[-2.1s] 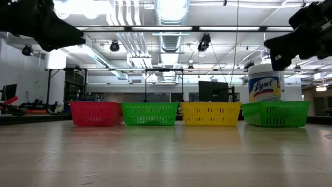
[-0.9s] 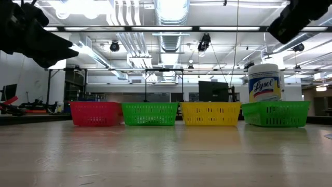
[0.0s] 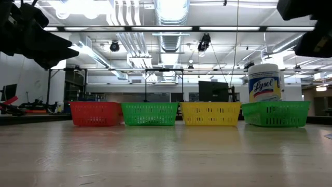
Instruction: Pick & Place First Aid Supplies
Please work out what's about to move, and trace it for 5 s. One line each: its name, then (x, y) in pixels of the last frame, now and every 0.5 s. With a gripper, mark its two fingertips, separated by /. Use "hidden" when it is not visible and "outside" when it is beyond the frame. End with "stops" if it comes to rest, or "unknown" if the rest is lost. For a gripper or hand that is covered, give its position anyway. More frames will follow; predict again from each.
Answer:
robot's right gripper: outside outside outside outside outside outside outside outside outside outside (226, 15)/(226, 15)

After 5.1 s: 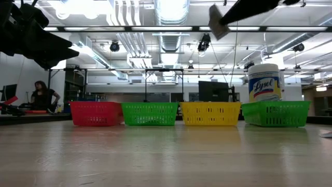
small tan bandage packet: (218, 22) (203, 57) (205, 88) (208, 106) (210, 117) (209, 121) stops
robot's right gripper: (221, 22)/(221, 22) (205, 56)/(205, 56) (207, 85)/(207, 85) (211, 105)/(211, 105) (212, 107)/(212, 107) (215, 107)/(213, 105) (229, 80)/(227, 81) (279, 47)/(277, 47) (330, 63)/(330, 63) outside outside

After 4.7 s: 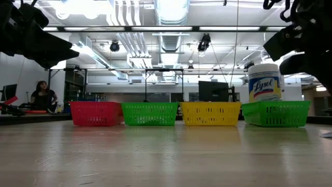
white printed wipe packet: (328, 135) (328, 135) (328, 135) (329, 136) (329, 136) (330, 137) (330, 137) (330, 137) (328, 136) (327, 118) (267, 61)
robot's right gripper: outside outside outside outside outside outside outside outside outside outside (291, 65)/(291, 65)

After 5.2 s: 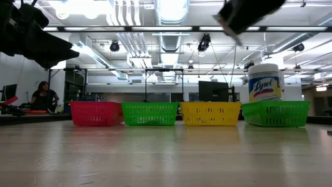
white printed wipe packet: (227, 30) (205, 37) (207, 60) (209, 83) (214, 108) (214, 117) (213, 120) stops
robot's right gripper: (230, 34)/(230, 34) (207, 35)/(207, 35) (207, 68)/(207, 68) (209, 83)/(209, 83) (213, 102)/(213, 102) (212, 111)/(212, 111) (213, 112)/(212, 111) (224, 82)/(224, 82) (261, 61)/(260, 63) outside/(329, 76) outside

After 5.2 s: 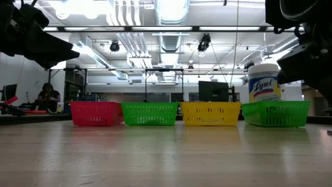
flat beige first aid packet: (330, 132) (330, 132) (330, 132) (330, 132) hidden (330, 133) hidden (285, 64) (196, 39) (198, 57) (203, 73)
robot's right gripper: outside outside outside outside outside outside outside (302, 69)/(301, 69) (202, 42)/(202, 42) (193, 52)/(193, 52) (204, 75)/(204, 75)

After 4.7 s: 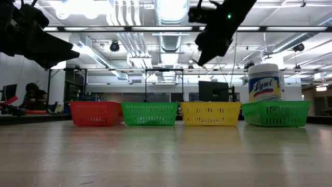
flat beige first aid packet: (199, 64) (206, 79) (208, 89) (209, 109) (210, 118) stops
robot's right gripper: (199, 64)/(199, 63) (206, 78)/(206, 78) (208, 88)/(208, 88) (211, 110)/(211, 110) (211, 113)/(211, 113) (210, 113)/(211, 112) (209, 97)/(210, 96) (208, 71)/(209, 72) (213, 49)/(213, 50) (229, 46)/(228, 48) (267, 44)/(264, 46)

